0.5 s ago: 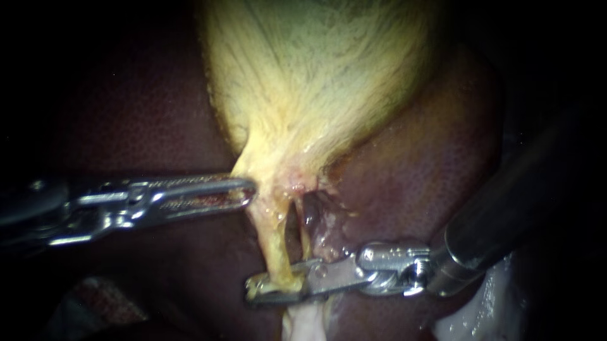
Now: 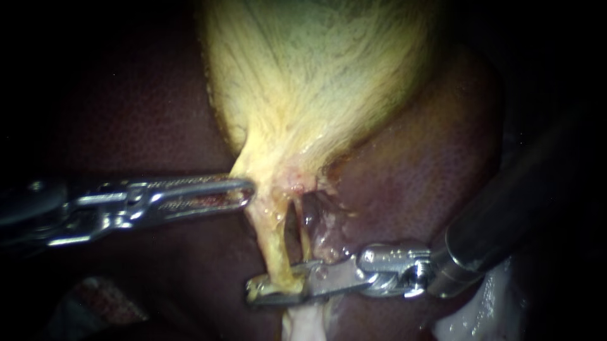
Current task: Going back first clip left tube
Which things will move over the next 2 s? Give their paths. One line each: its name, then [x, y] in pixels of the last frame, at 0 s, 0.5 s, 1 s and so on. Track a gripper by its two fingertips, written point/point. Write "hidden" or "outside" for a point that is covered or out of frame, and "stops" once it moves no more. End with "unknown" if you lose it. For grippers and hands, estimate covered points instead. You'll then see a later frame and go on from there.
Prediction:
pale plastic surgical clip: [269, 288] [277, 275] [279, 272] [278, 268] [281, 266]
yellowish tube (cystic duct): [276, 250] [280, 247] [280, 246] [280, 242] [285, 239]
left gripper: [254, 186]/[250, 198] [250, 187]/[247, 199] [248, 188]/[245, 199] [253, 184]/[250, 196] [263, 177]/[260, 189]
right gripper: [249, 281]/[248, 301] [280, 250]/[265, 300] [299, 232]/[296, 288] [334, 214]/[337, 276] [351, 201]/[355, 265]

